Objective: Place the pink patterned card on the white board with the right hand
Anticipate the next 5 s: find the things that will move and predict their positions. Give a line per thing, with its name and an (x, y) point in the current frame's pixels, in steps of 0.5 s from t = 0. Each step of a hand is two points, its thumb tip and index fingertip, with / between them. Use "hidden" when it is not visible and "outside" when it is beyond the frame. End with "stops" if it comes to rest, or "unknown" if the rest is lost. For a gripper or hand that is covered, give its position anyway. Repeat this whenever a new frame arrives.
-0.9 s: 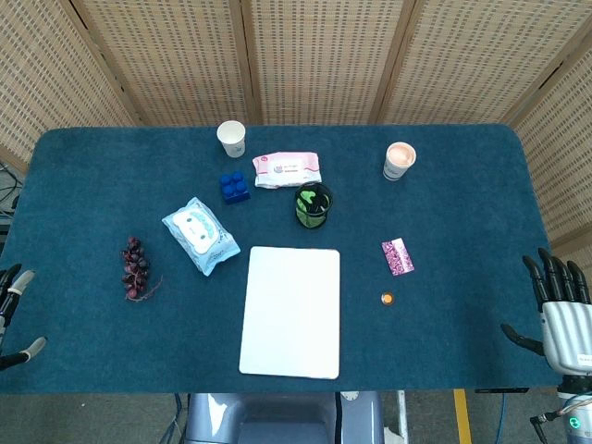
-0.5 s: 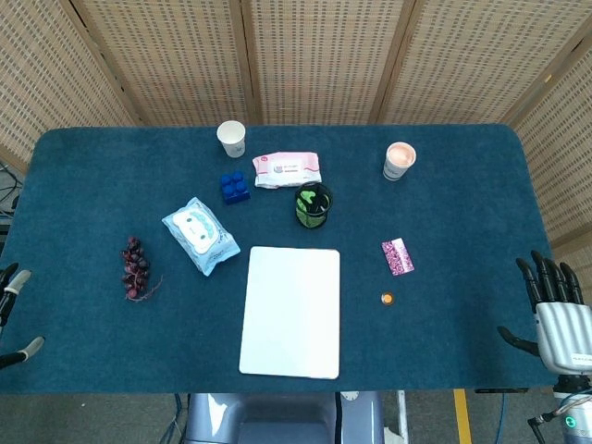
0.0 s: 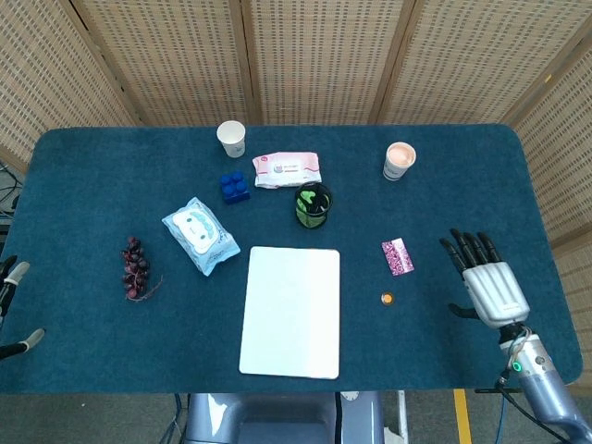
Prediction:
pink patterned card: (398, 256) (398, 256) (398, 256) (398, 256) (401, 259) (390, 263) (357, 278) (317, 294) (308, 280) (304, 275) (304, 275)
right robot hand: (451, 306)/(442, 241) (416, 281)/(395, 227) (405, 275)/(385, 228) (405, 276)/(388, 231) (408, 277)/(394, 233) (401, 280)/(386, 239) (372, 297)/(354, 253) (334, 314)/(318, 269) (343, 310)/(327, 255) (371, 309)/(354, 260) (389, 310)/(376, 274)

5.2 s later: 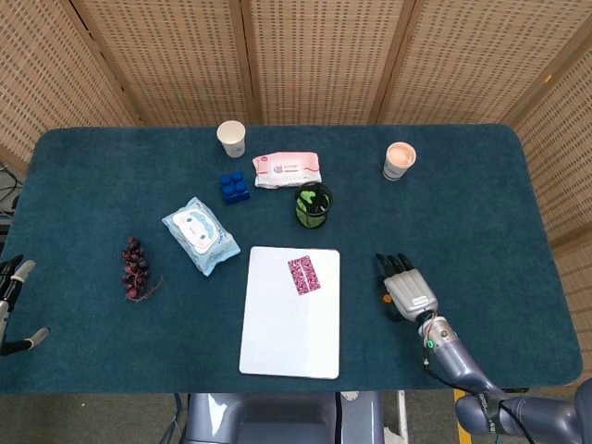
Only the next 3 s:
small round orange magnet: (387, 298) (387, 298) (387, 298) (383, 299) (359, 291) (323, 278) (304, 275)
right robot hand: (390, 310)/(381, 278) (391, 307)/(383, 282) (391, 305)/(384, 287) (387, 304)/(381, 290) (362, 298)/(357, 283) (327, 287)/(322, 270) (309, 285)/(303, 267)

